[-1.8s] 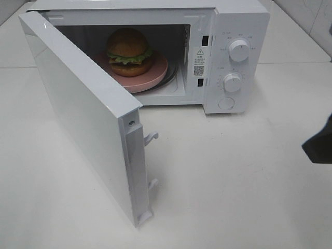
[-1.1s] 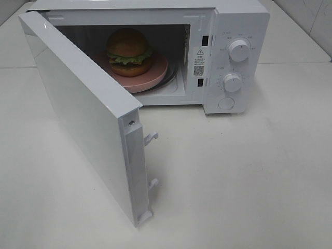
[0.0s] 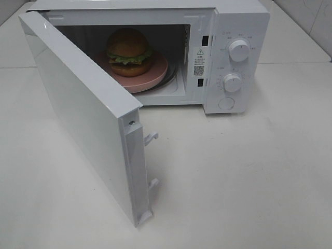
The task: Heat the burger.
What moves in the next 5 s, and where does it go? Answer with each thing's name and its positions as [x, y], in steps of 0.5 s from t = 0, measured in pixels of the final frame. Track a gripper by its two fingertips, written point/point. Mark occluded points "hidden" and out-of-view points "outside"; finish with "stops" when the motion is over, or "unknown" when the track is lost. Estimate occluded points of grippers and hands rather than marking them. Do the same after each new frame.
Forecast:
white microwave door: [89, 114] [89, 114] [89, 114] [89, 114] [89, 114] [89, 114] [89, 114] [89, 114] [89, 114] [97, 107] [117, 88]
left gripper: outside outside outside outside outside outside outside outside outside [63, 75]/[65, 81] [96, 72]/[98, 78]

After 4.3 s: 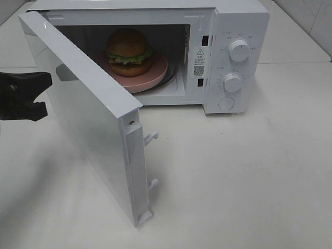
white microwave door: [89, 114] [109, 96] [125, 79] [125, 69] [125, 67] stops
left gripper: [49, 76]/[51, 82] [83, 73]/[85, 79] [116, 68]/[118, 74] [147, 57]/[149, 63] [167, 52]/[169, 57] [185, 49]/[186, 54] [198, 48]/[200, 53] [215, 67]/[219, 72] [209, 83]/[216, 89] [129, 121]/[135, 126] [39, 109]/[43, 113]

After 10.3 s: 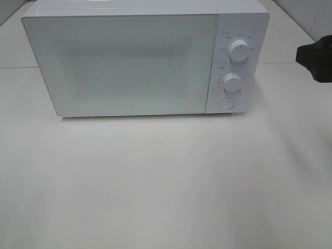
right gripper: [297, 57]/[300, 50] [258, 61]/[271, 53] [236, 68]/[256, 65] [225, 81]/[250, 82] [217, 84]/[246, 84] [213, 83]/[244, 83] [209, 83]/[242, 83] [210, 82]/[241, 83] [215, 79]/[240, 82] [221, 77]/[237, 86] [227, 75]/[234, 89]

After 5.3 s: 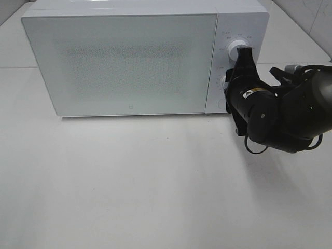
right gripper: [231, 73]/[232, 92] [230, 71]/[231, 97] [228, 69]/[229, 103] [226, 67]/[229, 106] [218, 65]/[235, 98] [211, 81]/[229, 94] [204, 104]/[219, 93] outside outside outside outside

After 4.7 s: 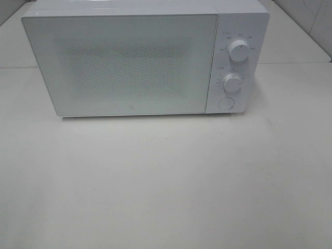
right gripper: outside outside outside outside outside outside [295, 75]/[298, 69] [252, 102]/[256, 97] [240, 109]/[243, 106] [237, 104]/[238, 108] [237, 114]/[238, 118]

